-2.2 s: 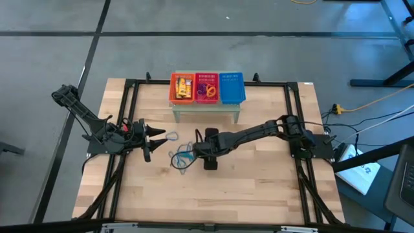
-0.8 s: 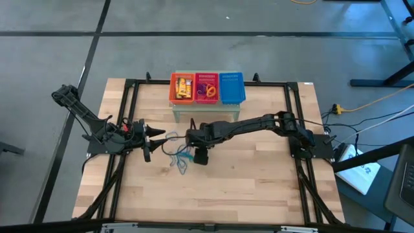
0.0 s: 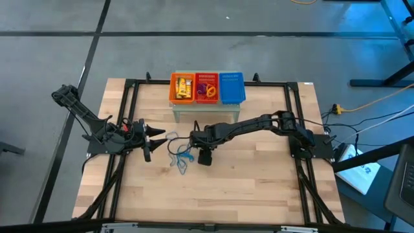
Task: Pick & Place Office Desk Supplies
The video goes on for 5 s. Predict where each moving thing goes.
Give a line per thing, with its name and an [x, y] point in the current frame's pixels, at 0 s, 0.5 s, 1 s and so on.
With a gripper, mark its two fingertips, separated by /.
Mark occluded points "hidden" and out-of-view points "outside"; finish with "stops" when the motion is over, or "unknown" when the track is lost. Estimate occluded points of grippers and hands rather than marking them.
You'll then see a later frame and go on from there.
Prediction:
robot's right gripper: [203, 152]/[204, 145] [202, 153]/[204, 146] [203, 148]/[203, 147] [203, 150]/[203, 150] [212, 149]/[212, 149] [222, 116]/[222, 116] [227, 85]/[227, 85] [223, 86]/[223, 86] [227, 83]/[229, 81] [223, 85]/[229, 82] [210, 86]/[216, 83]

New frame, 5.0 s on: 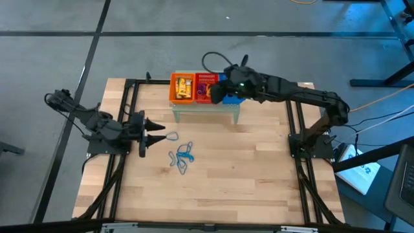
blue rubber band: [172, 136] [172, 136] hidden hidden hidden hidden hidden [195, 135] [206, 125] [223, 109] [235, 94]
robot's left gripper: [166, 126]/[167, 134] [168, 132]/[169, 140] [173, 138]/[172, 146] [177, 134]/[177, 142] [175, 137]/[175, 142] [175, 139]/[175, 141] [176, 144]/[176, 144] [189, 141]/[189, 141] [205, 137]/[205, 138] [223, 105]/[223, 105] [236, 88]/[236, 89]
robot's right gripper: [210, 86]/[216, 83] [229, 74]/[234, 70] [253, 61]/[257, 55] stops

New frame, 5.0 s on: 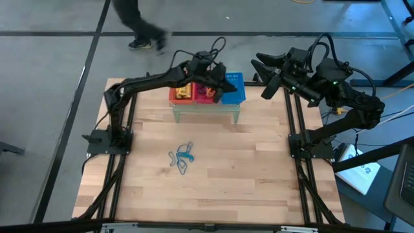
robot's left gripper: [236, 88]/[236, 89] [237, 87]/[237, 87] [235, 83]/[236, 89] [207, 78]/[208, 86] [180, 115]/[181, 124] [182, 135]/[184, 143] [179, 139]/[182, 146] [183, 141]/[185, 148] [186, 138]/[188, 145] [184, 141]/[186, 148] [184, 140]/[186, 147]
robot's right gripper: [252, 60]/[257, 54] [252, 61]/[257, 55] [252, 61]/[257, 55] [251, 62]/[256, 56] [251, 62]/[255, 56] [244, 75]/[248, 69] [243, 96]/[244, 88] [262, 102]/[263, 95] [273, 111]/[273, 104] [273, 121]/[272, 114] [260, 128]/[262, 120]

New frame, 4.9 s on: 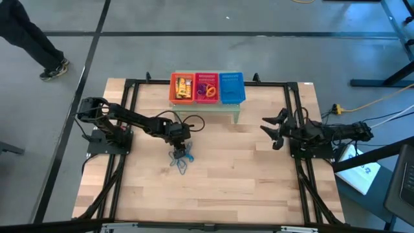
blue rubber band: [183, 149] [183, 149] [183, 149] [186, 148] [201, 143] [219, 116] [226, 89] [230, 87] [231, 91] stops
robot's left gripper: [184, 140]/[186, 147] [184, 141]/[186, 146] [183, 145]/[184, 148] [185, 148]/[185, 148] [203, 143]/[203, 143] [224, 124]/[224, 125] [227, 77]/[227, 77] [236, 84]/[236, 84] [233, 89]/[233, 90] [234, 82]/[235, 87] [216, 43]/[218, 50]

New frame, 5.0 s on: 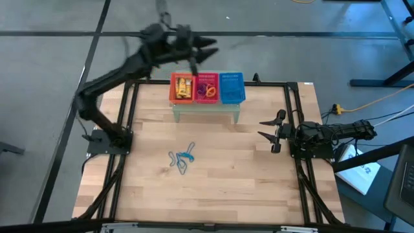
blue rubber band: [172, 159] [172, 159] [172, 159] [172, 159] [172, 159] [172, 159] [172, 159] [175, 158] [195, 132] [215, 107] [231, 87]
blue rubber band: [182, 167] [182, 167] [182, 167] [182, 167] [182, 167] [182, 167] [182, 167] [182, 167] [186, 167] [190, 168] [193, 168]
robot's left gripper: [219, 44]/[221, 52] [190, 93]/[192, 102] [167, 147]/[168, 155] [164, 153]/[163, 161] [172, 151]/[167, 158] [173, 154]/[168, 160] [174, 155]/[171, 158] [173, 158]/[173, 158] [192, 150]/[192, 150] [217, 103]/[217, 103] [237, 82]/[237, 82]

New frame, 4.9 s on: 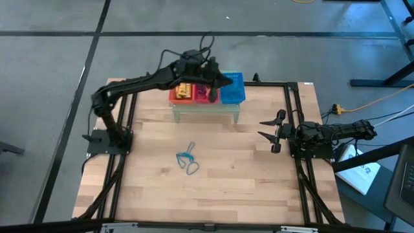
blue rubber band: [231, 86] [231, 90] [230, 94] stops
robot's left gripper: [233, 84]/[233, 84] [234, 87]/[234, 87] [231, 83]/[232, 89] [211, 74]/[211, 82] [172, 114]/[171, 124] [168, 154]/[162, 161] [182, 162]/[177, 168] [187, 161]/[182, 166] [182, 161]/[177, 166] [180, 160]/[176, 165] [178, 164]/[177, 164]

